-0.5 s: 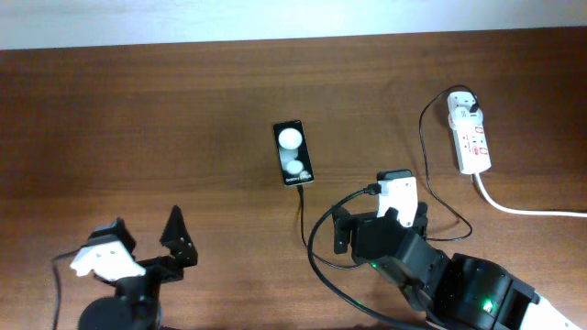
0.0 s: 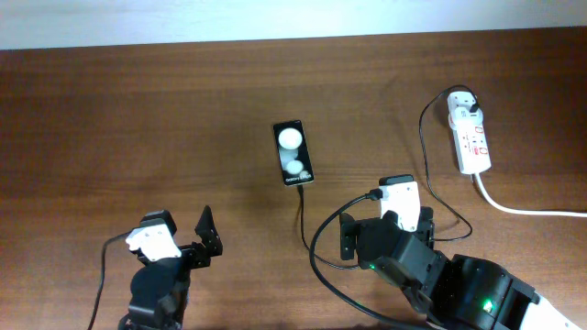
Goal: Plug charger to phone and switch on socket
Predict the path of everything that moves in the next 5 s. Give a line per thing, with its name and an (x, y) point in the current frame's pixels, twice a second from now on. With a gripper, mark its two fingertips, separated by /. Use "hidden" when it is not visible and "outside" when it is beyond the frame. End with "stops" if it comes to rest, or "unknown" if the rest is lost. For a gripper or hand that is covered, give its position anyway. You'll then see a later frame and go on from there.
robot's left gripper: (160, 217)/(206, 208) (150, 261)/(194, 246) (143, 263)/(187, 245) (139, 217)/(182, 202) (140, 217)/(182, 202) (150, 209)/(201, 209) stops
robot's right gripper: (343, 216)/(396, 208) (341, 216)/(394, 209) (330, 217)/(381, 209) (331, 218)/(382, 210) (331, 219)/(383, 210) (331, 219)/(382, 210) (337, 218)/(376, 211) (404, 203)/(404, 203) (482, 142)/(482, 142) (489, 132)/(489, 132) (479, 127)/(479, 127)

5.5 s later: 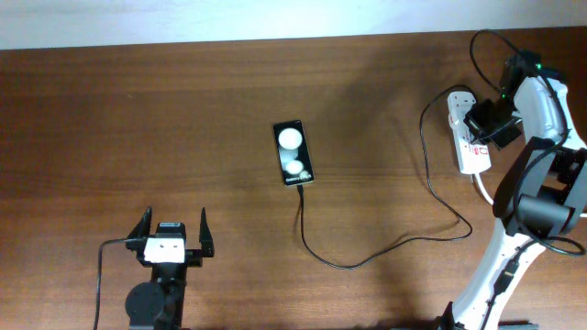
robot's right gripper: (474, 143)/(474, 143) (462, 108)/(462, 108) (454, 168)/(492, 181) (450, 177)/(513, 190) (444, 212)/(500, 220) (440, 211)/(491, 217) (414, 197)/(458, 190) (398, 203)/(439, 196) (394, 206)/(439, 194) stops

